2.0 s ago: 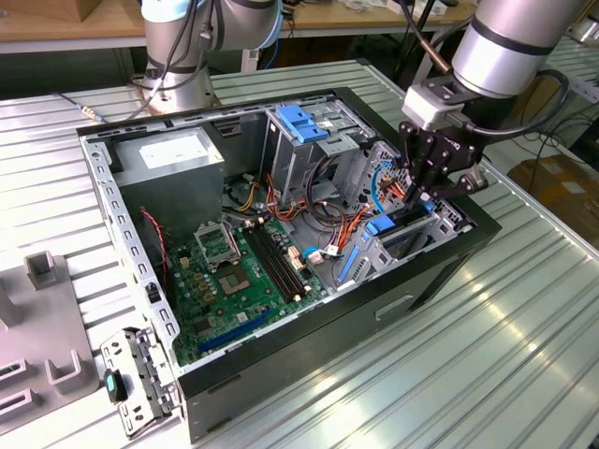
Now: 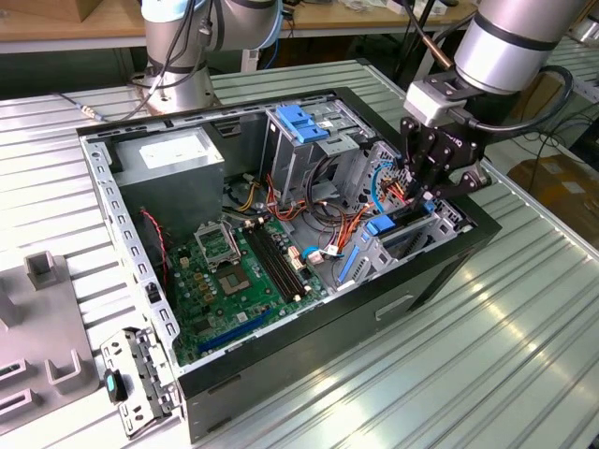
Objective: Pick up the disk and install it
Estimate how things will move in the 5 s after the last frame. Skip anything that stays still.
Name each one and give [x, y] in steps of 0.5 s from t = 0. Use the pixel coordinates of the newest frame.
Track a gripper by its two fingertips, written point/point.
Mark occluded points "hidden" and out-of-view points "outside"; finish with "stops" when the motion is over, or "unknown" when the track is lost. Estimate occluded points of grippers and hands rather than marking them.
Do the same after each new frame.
gripper: [413, 195]/[420, 202] [416, 198]/[417, 199] [416, 198]/[417, 199] [416, 198]/[417, 199] [416, 198]/[417, 199] [413, 200]/[413, 200] [411, 201]/[411, 201] [415, 193]/[415, 193] [423, 178]/[423, 179] [425, 170]/[426, 170] [417, 161]/[417, 162]

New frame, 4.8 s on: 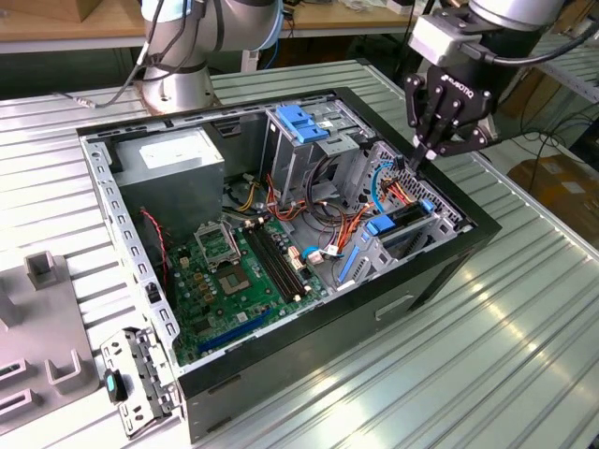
gripper: [420, 165]/[421, 165] [410, 155]/[410, 155] [406, 152]/[406, 152] [404, 154]/[404, 154] [396, 155]/[404, 162] [397, 171]/[407, 177] [400, 176]/[404, 178] [401, 179]/[405, 182] [404, 184]/[408, 187] [407, 190]/[410, 193] [410, 195]/[413, 198]

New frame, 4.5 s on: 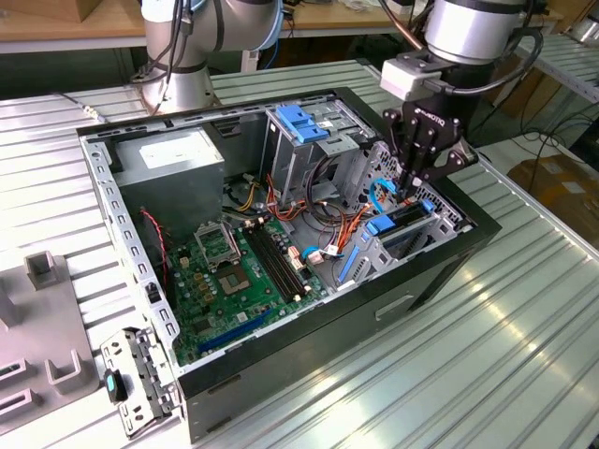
gripper: [407, 190]/[410, 193] [410, 195]/[413, 198] [412, 200]/[415, 203] [410, 201]/[414, 204] [410, 201]/[414, 204] [411, 201]/[414, 204] [411, 201]/[414, 204] [408, 201]/[412, 204] [405, 198]/[408, 201] stops

